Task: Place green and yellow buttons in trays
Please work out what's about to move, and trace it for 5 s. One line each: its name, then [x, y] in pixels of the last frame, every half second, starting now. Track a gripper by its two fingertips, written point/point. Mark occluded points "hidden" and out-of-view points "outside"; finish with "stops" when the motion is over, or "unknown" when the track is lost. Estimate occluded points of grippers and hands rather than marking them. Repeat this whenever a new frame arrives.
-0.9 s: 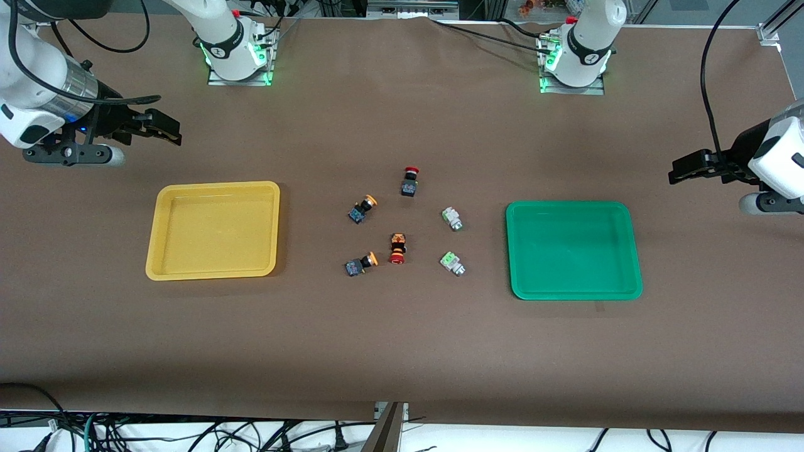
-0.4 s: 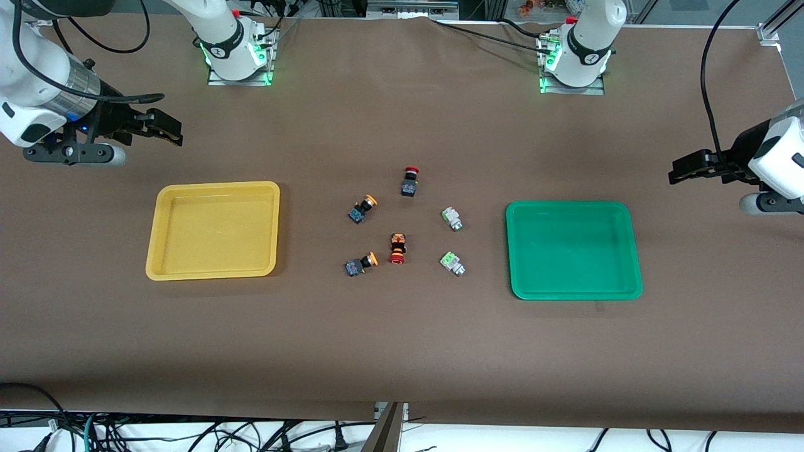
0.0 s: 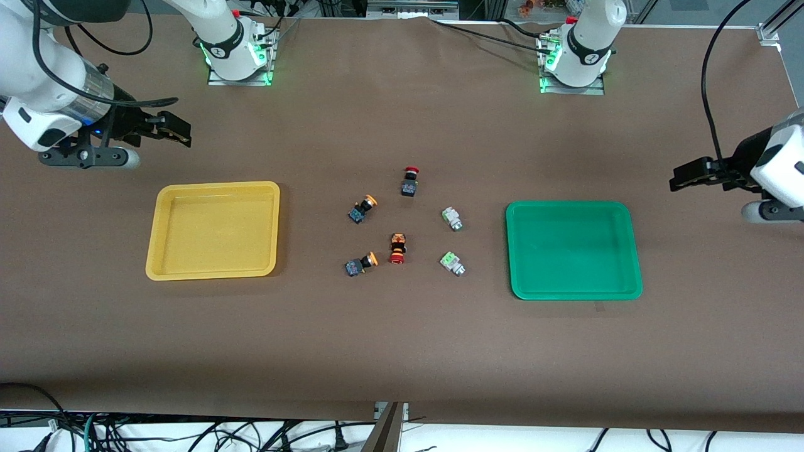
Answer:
yellow push button: [362, 208] [362, 208] [362, 208] [362, 208] [362, 208] [317, 204] [229, 217] hidden hidden hidden hidden
green and white button: [452, 218] [452, 218] [452, 218] hidden hidden hidden hidden hidden hidden [557, 246] [557, 246]
robot's left gripper: [673, 185]/[721, 184] [582, 239]/[622, 236] [481, 257]/[515, 245] [447, 234]/[476, 221] [442, 222]/[460, 212] [448, 220]/[458, 215] [524, 243]/[537, 243] [545, 244]/[562, 247] [498, 256]/[530, 248] [452, 272]/[478, 255] [445, 275]/[470, 257]
robot's right gripper: [141, 143]/[187, 143] [208, 167]/[248, 176] [305, 200]/[334, 220] [343, 206]/[366, 227] [349, 206]/[367, 223] [320, 207]/[332, 215] [219, 223]/[233, 226] [190, 233]/[204, 234] [203, 233]/[234, 240] [277, 240]/[300, 260] [333, 248]/[351, 272]

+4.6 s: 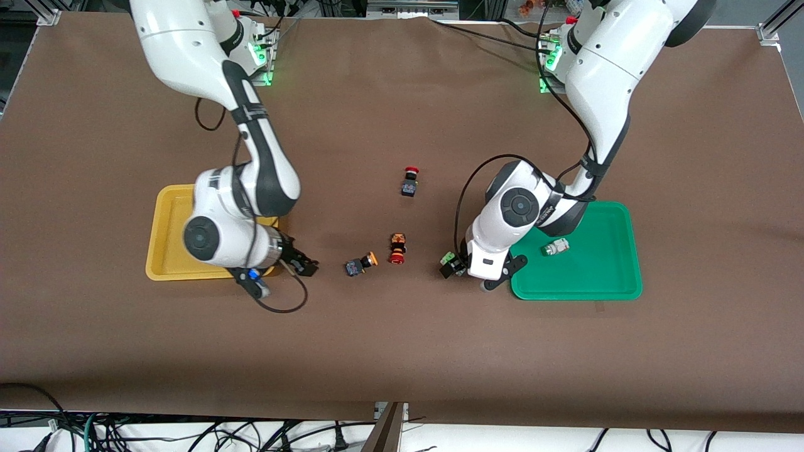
yellow push button: [362, 264] [348, 261] [335, 257] [306, 253] [245, 242] [241, 235] stops
green and white button: [452, 264] hidden hidden hidden hidden hidden [597, 254] stops
robot's left gripper: [447, 273]/[473, 255] [444, 276]/[468, 258] [446, 273]/[457, 264] [503, 269]/[518, 266] [587, 257]/[603, 262] [589, 254]/[607, 259] [628, 235]/[671, 241] [680, 171]/[729, 172] [676, 175]/[726, 176] stops
robot's right gripper: [293, 242]/[315, 264] [341, 248]/[359, 272] [356, 251]/[369, 268] [307, 248]/[317, 255] [237, 234]/[248, 239] [228, 226]/[253, 237] [218, 216]/[251, 228] [208, 200]/[244, 208] [178, 166]/[219, 170] [143, 155]/[188, 157] [130, 147]/[177, 147]

